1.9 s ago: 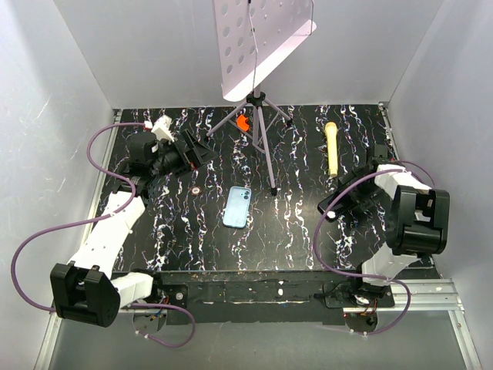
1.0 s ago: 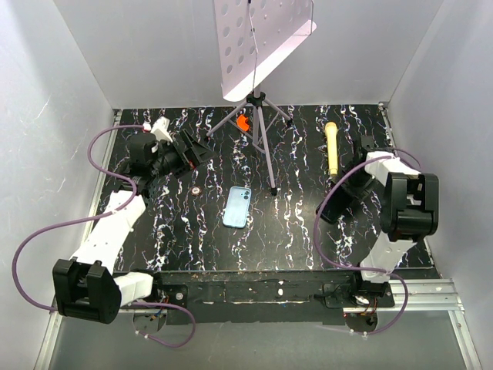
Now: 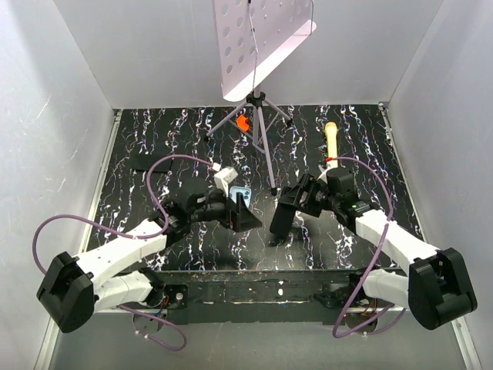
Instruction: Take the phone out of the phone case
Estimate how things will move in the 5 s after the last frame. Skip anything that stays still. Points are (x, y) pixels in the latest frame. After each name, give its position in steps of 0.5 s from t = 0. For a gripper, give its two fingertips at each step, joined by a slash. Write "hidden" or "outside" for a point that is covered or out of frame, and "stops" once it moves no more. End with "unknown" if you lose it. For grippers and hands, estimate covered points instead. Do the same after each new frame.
dark-screen smartphone: (284, 213) (275, 217) (274, 221) (273, 222) (271, 227) (272, 225) (274, 222) (275, 217) (277, 213) (279, 211) (282, 207)
black phone case: (284, 213) (275, 217) (274, 221) (273, 222) (271, 227) (272, 225) (274, 222) (275, 217) (277, 213) (279, 211) (282, 207)
robot's left gripper: (251, 217)/(262, 223) (259, 224)/(270, 230) (270, 226)/(271, 227) (271, 231)/(272, 231) (264, 234)/(264, 235) (265, 232)/(265, 233) (267, 229)/(267, 229) (262, 223)/(263, 227) (250, 216)/(252, 219) (254, 221)/(254, 222) (256, 221)/(256, 222)
robot's right gripper: (282, 199)/(295, 207) (273, 201)/(285, 211) (273, 206)/(286, 216) (282, 214)/(300, 204) (282, 219)/(285, 213) (280, 219)/(280, 216) (277, 214)/(277, 212) (277, 209)/(277, 208) (283, 201)/(283, 201) (283, 199)/(283, 199) (286, 195)/(285, 195)

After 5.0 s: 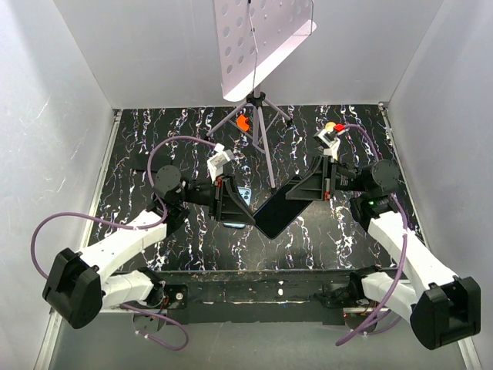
dark-screen smartphone: (283, 207) (288, 199) (289, 196) (290, 194) (283, 190) (280, 187) (284, 187) (291, 183) stops
black phone case: (283, 207) (288, 199) (289, 196) (290, 194) (283, 190) (280, 187) (284, 187) (291, 183) stops
robot's left gripper: (256, 221)/(255, 222) (264, 215)/(262, 216) (265, 213)/(264, 214) (265, 211)/(264, 212) (273, 205)/(273, 207) (272, 198)/(273, 199) (265, 193)/(271, 200) (261, 224)/(263, 234) (275, 216)/(275, 216) (275, 210)/(275, 209) (279, 208)/(280, 207)
robot's right gripper: (286, 194)/(285, 194) (288, 183)/(287, 184) (286, 177)/(285, 177) (287, 176)/(285, 176) (278, 167)/(277, 167) (276, 162)/(275, 162) (281, 161)/(281, 162) (291, 157)/(291, 158) stops

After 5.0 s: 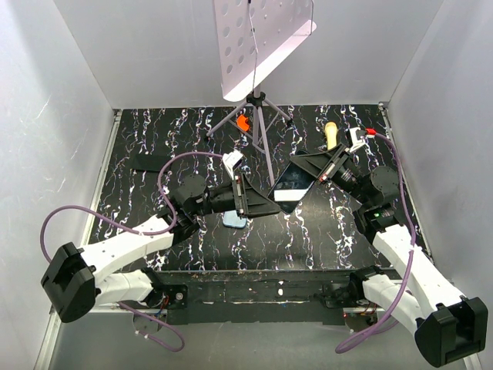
dark-screen smartphone: (293, 182) (292, 180) (289, 180) (286, 186) (285, 191) (281, 178) (259, 162) (257, 160) (252, 163) (217, 159) (153, 152)
black phone case: (293, 182) (292, 180) (289, 180) (286, 186) (285, 191) (281, 178) (259, 162) (257, 160) (276, 164) (311, 173) (314, 181)
robot's left gripper: (279, 208)/(280, 207) (279, 206)/(279, 204) (272, 202)/(273, 200) (276, 193)/(277, 193) (279, 210)/(279, 210) (277, 195)/(277, 195) (259, 179)/(259, 179) (258, 177)/(258, 177) (258, 184)/(258, 184) (220, 160)/(220, 159) (162, 153)/(163, 152)
robot's right gripper: (292, 157)/(291, 158) (292, 156)/(292, 157) (287, 156)/(288, 157) (282, 162)/(282, 162) (276, 169)/(276, 170) (273, 173)/(280, 176) (285, 181)/(289, 182) (266, 185)/(268, 185) (294, 182)/(295, 183) (314, 193)/(315, 194) (317, 203)/(318, 203)

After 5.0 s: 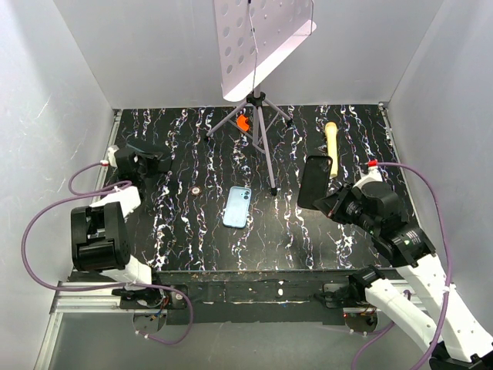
dark-screen smartphone: (149, 152) (152, 162) (152, 163) (152, 163) (152, 163) (152, 163) (152, 163) hidden hidden hidden hidden
black phone case: (314, 182) (307, 184) (305, 185) (303, 185) (297, 186) (271, 198) (248, 207) (239, 208) stops
robot's left gripper: (161, 155)/(161, 154) (152, 174)/(152, 173) (156, 180)/(156, 179) (157, 178)/(157, 177) (160, 181)/(159, 170) (161, 187)/(160, 164) (161, 201)/(164, 177) (175, 180)/(193, 165) (183, 180)/(201, 166) stops
robot's right gripper: (317, 203)/(318, 204) (311, 204)/(312, 205) (309, 205)/(310, 205) (307, 204)/(308, 205) (302, 205)/(303, 205) (279, 211)/(280, 211) (253, 224)/(253, 225) (241, 221)/(242, 222) (240, 220)/(240, 220) (241, 222)/(242, 222) (236, 217)/(243, 221)

